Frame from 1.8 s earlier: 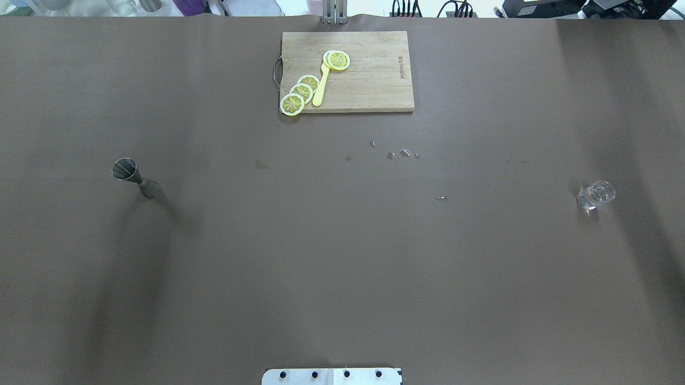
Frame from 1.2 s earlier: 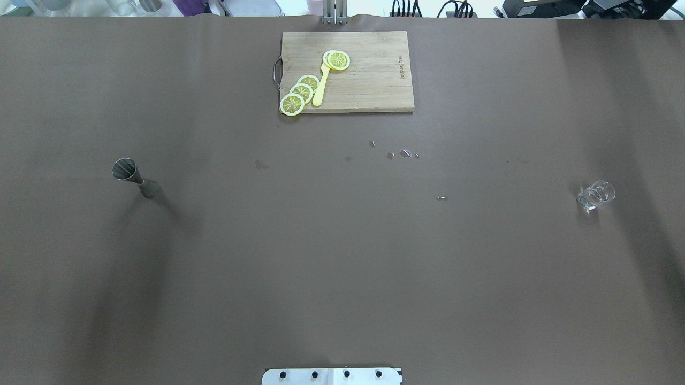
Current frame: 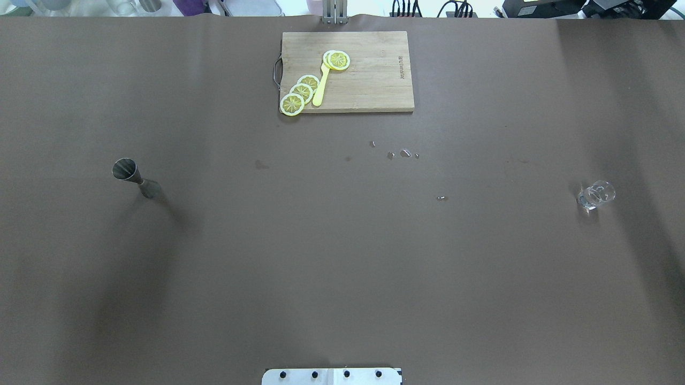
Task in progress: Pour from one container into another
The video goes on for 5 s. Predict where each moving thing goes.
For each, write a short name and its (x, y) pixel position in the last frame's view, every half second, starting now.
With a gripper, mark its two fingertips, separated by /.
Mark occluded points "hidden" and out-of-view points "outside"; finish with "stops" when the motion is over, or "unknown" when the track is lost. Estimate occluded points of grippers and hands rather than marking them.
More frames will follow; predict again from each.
robot's left gripper: outside outside outside outside outside (11, 79)/(59, 89) (77, 91)/(123, 102) (98, 118)/(143, 124) (97, 136)/(139, 139) (104, 144)/(144, 148) (108, 154)/(147, 156)
robot's right gripper: outside outside outside outside outside outside (665, 188)/(675, 158) (648, 198)/(653, 165) (633, 211)/(634, 178) (630, 215)/(627, 182) (639, 208)/(638, 175)

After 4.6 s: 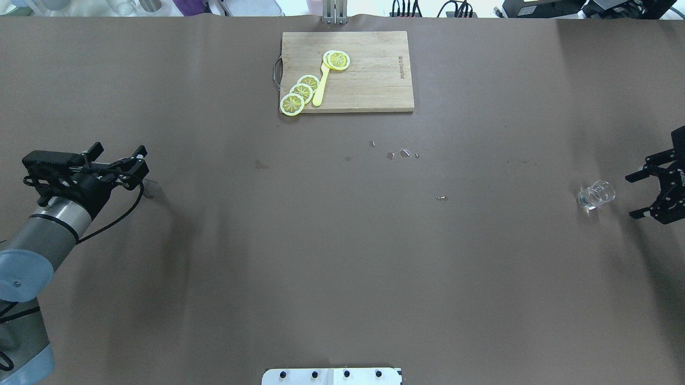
steel double-cone jigger: (137, 179) (137, 179) (137, 179) (137, 179) (137, 179) (137, 179) (137, 178) (136, 175) (137, 171) (154, 170) (172, 172)
robot's left gripper: (104, 145)/(145, 148) (109, 156)/(149, 158) (114, 164)/(153, 166) (116, 166)/(154, 166) (123, 169)/(158, 169) (127, 172)/(159, 172) (135, 171)/(154, 171) (140, 170)/(149, 170) (143, 166)/(152, 166) (162, 166)/(170, 165) (186, 166)/(194, 167)
robot's right gripper: (631, 215)/(628, 181) (639, 208)/(640, 174) (639, 203)/(641, 169) (636, 203)/(639, 168) (631, 208)/(635, 173) (629, 215)/(632, 181) (617, 212)/(622, 178) (607, 213)/(613, 179) (600, 215)/(605, 181) (598, 214)/(603, 181) (590, 208)/(595, 175)

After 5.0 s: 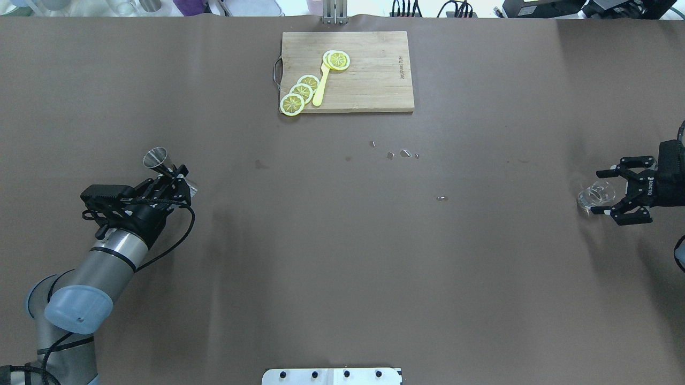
steel double-cone jigger: (170, 172) (238, 162) (299, 154) (339, 171) (367, 175) (383, 173) (404, 167) stops
small clear glass cup: (596, 196) (596, 196) (596, 196) (595, 197) (590, 190) (582, 172) (562, 134) (549, 117) (533, 92) (518, 103) (495, 126)
robot's left gripper: (184, 166)/(192, 167) (244, 162)/(252, 165) (301, 149)/(307, 155) (341, 171)/(344, 179) (370, 179)/(371, 188) (395, 174)/(396, 184) (407, 170)/(408, 179) stops
robot's right gripper: (590, 208)/(595, 175) (590, 210)/(595, 177) (591, 210)/(594, 180) (588, 205)/(590, 188) (583, 201)/(584, 183) (572, 167)/(572, 150) (555, 146)/(556, 129) (539, 128)/(540, 109) (524, 105)/(526, 85) (507, 121)/(509, 101) (492, 141)/(496, 120)

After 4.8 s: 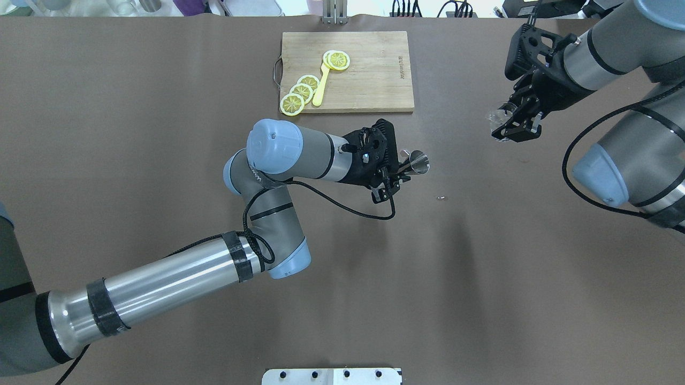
small clear glass cup: (501, 123) (483, 132) (467, 135) (462, 143) (460, 152) (455, 157) (451, 160) (449, 159) (448, 158) stops
robot's right gripper: (496, 136)/(499, 116) (480, 149)/(484, 127) (464, 154)/(468, 132) (457, 163)/(462, 141) (455, 170)/(462, 148) (450, 175)/(457, 153) (445, 178)/(453, 157) (444, 178)/(452, 157) (441, 171)/(449, 151) stops

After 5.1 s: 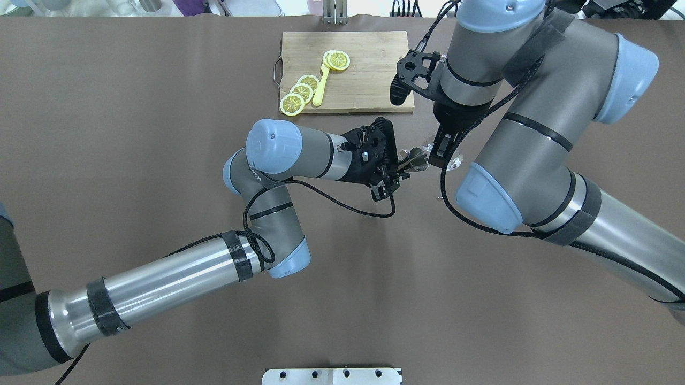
steel double-cone jigger: (406, 166) (406, 166) (406, 166) (410, 164) (410, 163) (409, 163) (399, 157) (369, 153) (323, 147) (272, 140) (222, 134)
small clear glass cup: (442, 156) (439, 157) (437, 157) (438, 156) (443, 152) (449, 144) (463, 133) (497, 129) (542, 140) (588, 154) (634, 168)
robot's left gripper: (407, 167)/(408, 176) (407, 167)/(409, 176) (409, 166)/(410, 175) (412, 165)/(414, 175) (413, 165)/(414, 175) (412, 165)/(414, 174) (402, 159)/(404, 168) (377, 154)/(379, 163) (328, 147)/(331, 155) (277, 140)/(280, 147) (233, 130)/(238, 137)
robot's right gripper: (437, 166)/(445, 146) (437, 167)/(445, 147) (438, 168)/(446, 148) (438, 168)/(446, 147) (444, 163)/(452, 142) (444, 159)/(451, 138) (455, 150)/(462, 129) (486, 143)/(493, 122) (539, 153)/(545, 132) (583, 162)/(587, 143) (622, 178)/(626, 159)

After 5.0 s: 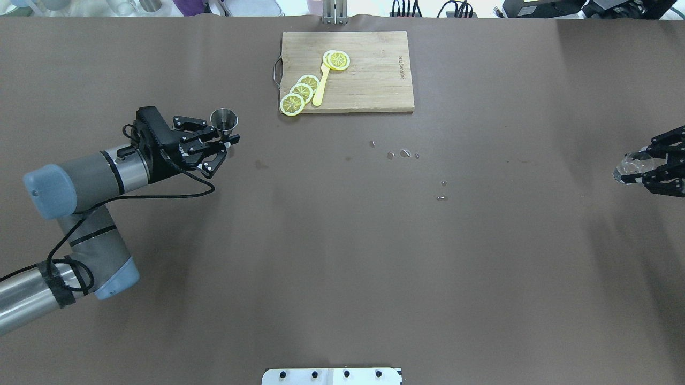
steel double-cone jigger: (224, 134) (166, 132) (131, 148) (114, 167) (96, 178) (76, 185) (63, 189) (62, 196) stops
small clear glass cup: (634, 168) (648, 179) (650, 178) (636, 166) (617, 166) (605, 170) (600, 174) stops
robot's left gripper: (235, 130)/(240, 137) (177, 122)/(185, 128) (141, 140)/(150, 145) (126, 159)/(135, 163) (106, 173)/(114, 176) (85, 176)/(94, 178) (68, 181)/(77, 183) (56, 184)/(74, 188) (50, 184)/(77, 190) (44, 183)/(83, 192) (28, 179)/(69, 189)
robot's right gripper: (622, 177)/(625, 159) (638, 188)/(643, 170) (640, 186)/(645, 169) (627, 174)/(632, 157) (607, 171)/(612, 154) (594, 179)/(598, 162) (592, 183)/(596, 166) (592, 184)/(596, 164) (598, 192)/(605, 160) (611, 202)/(618, 170) (646, 208)/(655, 176)

